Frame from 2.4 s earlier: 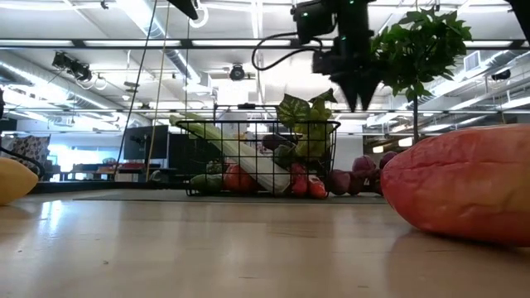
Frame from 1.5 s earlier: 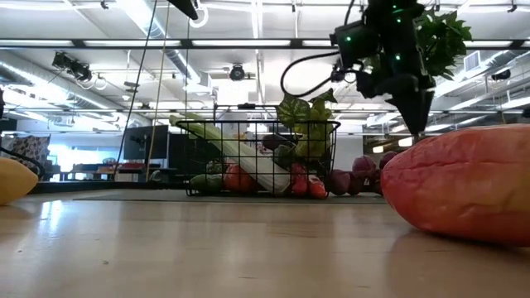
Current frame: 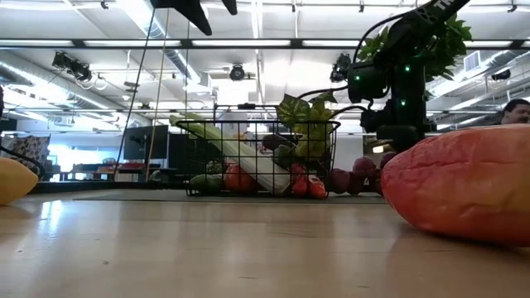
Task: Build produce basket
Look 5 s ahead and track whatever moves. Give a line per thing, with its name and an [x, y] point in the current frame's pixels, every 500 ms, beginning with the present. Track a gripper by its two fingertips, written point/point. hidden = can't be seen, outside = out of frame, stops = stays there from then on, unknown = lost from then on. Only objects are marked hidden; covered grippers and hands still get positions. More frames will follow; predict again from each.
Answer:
purple grape bunch: [383, 175] [400, 165] [402, 102] [358, 85] [314, 74] [292, 69] [277, 80] [276, 107] [269, 117] [262, 126] [262, 127]
robot's left gripper: [210, 36]/[235, 17] [195, 11]/outside outside outside [190, 3]/outside [194, 4]/outside [196, 2]/outside [196, 0]/outside [182, 3]/outside [118, 20]/outside [29, 109]/[43, 100]
robot's right gripper: [409, 177]/[413, 175] [425, 165]/[426, 165] [401, 102]/[403, 103] [352, 84]/[354, 85] [315, 72]/[316, 73] [295, 71]/[296, 71] [277, 84]/[278, 84] [284, 103]/[285, 101] [297, 76]/[302, 72] [320, 68]/[328, 75] [323, 53]/[331, 68]

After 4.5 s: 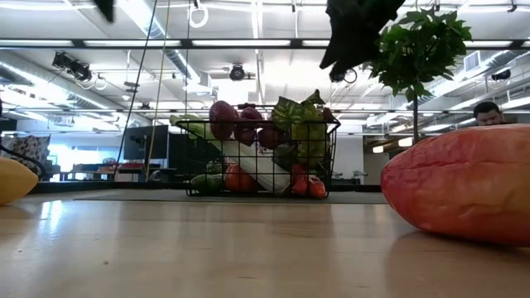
yellow mango: [3, 180] [3, 180] [3, 180] [12, 171] [57, 126] [186, 61] [229, 60] [245, 76] [258, 135] [264, 144] [264, 144]
robot's left gripper: [112, 24]/[128, 4] [25, 114]/[41, 106] outside outside/[1, 195] [54, 161]/[72, 155] [198, 59]/[214, 46] [249, 89]/[267, 78] [252, 93]/[273, 76] [252, 95]/[275, 75] [232, 90]/[255, 55] [178, 74]/[200, 34]
robot's right gripper: [321, 68]/[330, 77] [322, 53]/[330, 68] [326, 66]/[338, 85] [331, 70]/[344, 88] [334, 78]/[347, 91] [325, 74]/[343, 89] [345, 69]/[363, 89] [327, 62]/[344, 80] [320, 48]/[335, 72] [336, 63]/[357, 82] [393, 83]/[415, 99]

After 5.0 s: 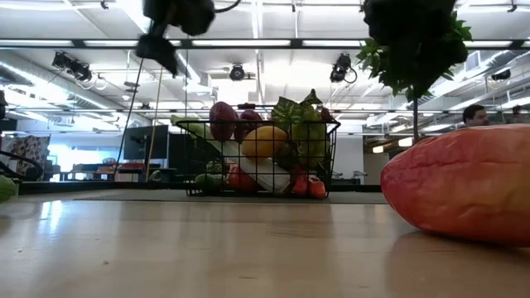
green cucumber: [3, 190] [3, 190] [3, 190] [3, 190] [3, 190] [62, 153] [120, 116] [170, 90] [184, 109] [198, 128] [209, 149]
robot's left gripper: [178, 74]/[200, 34] [82, 47]/[108, 10] outside outside outside outside [23, 159]/[39, 153] [200, 89]/[208, 83] [220, 93]/[230, 88] [224, 112]/[244, 98] [231, 88]/[251, 72]
robot's right gripper: [393, 83]/[415, 99] [402, 68]/[420, 90] [365, 36]/[376, 69] [373, 31]/[383, 67] [367, 37]/[381, 71] [354, 51]/[369, 80] [362, 57]/[371, 84] [369, 46]/[381, 78] [364, 34]/[385, 67] [364, 34]/[386, 67] [370, 36]/[385, 69]

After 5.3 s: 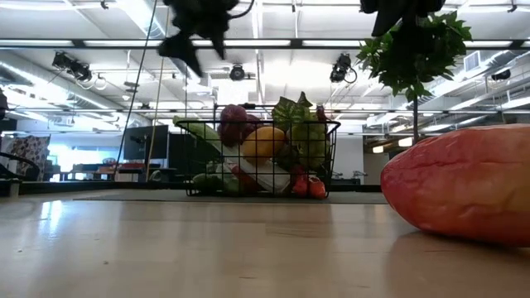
round orange: hidden hidden hidden hidden hidden hidden hidden hidden [157, 49] [255, 76] [271, 127]
robot's left gripper: [203, 78]/[224, 61] [87, 58]/[100, 39] outside outside outside outside outside outside [188, 49]/[188, 24] [259, 72]/[269, 61] [252, 81]/[270, 65]
robot's right gripper: [375, 39]/[385, 71] [375, 37]/[376, 68] [368, 32]/[371, 63] [351, 30]/[362, 63] [345, 36]/[361, 70] [345, 37]/[362, 70] [345, 37]/[363, 70] [353, 43]/[367, 75] [386, 62]/[399, 88] [389, 44]/[411, 69] [398, 48]/[418, 72]

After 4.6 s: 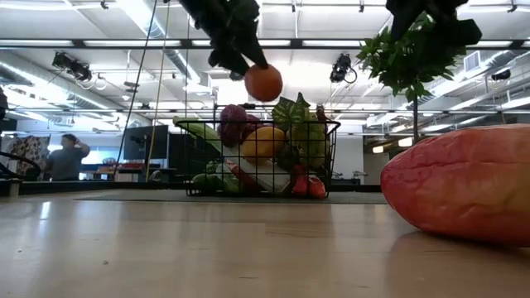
round orange: [263, 83] [272, 138] [272, 139] stops
yellow mango: hidden hidden hidden hidden hidden hidden [470, 126] [335, 81] [300, 87] [289, 118] [290, 119]
robot's left gripper: [256, 77]/[267, 66] [251, 80]/[271, 62] [267, 11]/outside outside outside outside outside outside outside outside outside
robot's right gripper: [393, 45]/[416, 69] [404, 50]/[422, 73] [466, 68]/[462, 95] outside outside outside [471, 107]/[459, 121] [313, 68]/[322, 77] [290, 67]/[303, 78] [296, 72]/[313, 91] [413, 91]/[430, 107]

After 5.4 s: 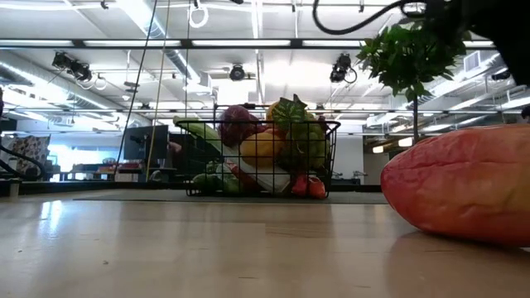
green apple: hidden hidden hidden hidden hidden hidden hidden hidden [415, 90] [304, 46] [263, 71]
robot's left gripper: [242, 3]/outside [247, 7]/outside outside outside [250, 1]/outside [254, 8]/outside [254, 10]/outside [250, 13]/outside [251, 21]/outside [222, 3]/outside [222, 1]/outside
robot's right gripper: [525, 84]/outside outside outside outside outside outside [512, 165]/outside [514, 175]/outside [395, 68]/[420, 92] [283, 21]/[299, 48] [253, 60]/[274, 83]

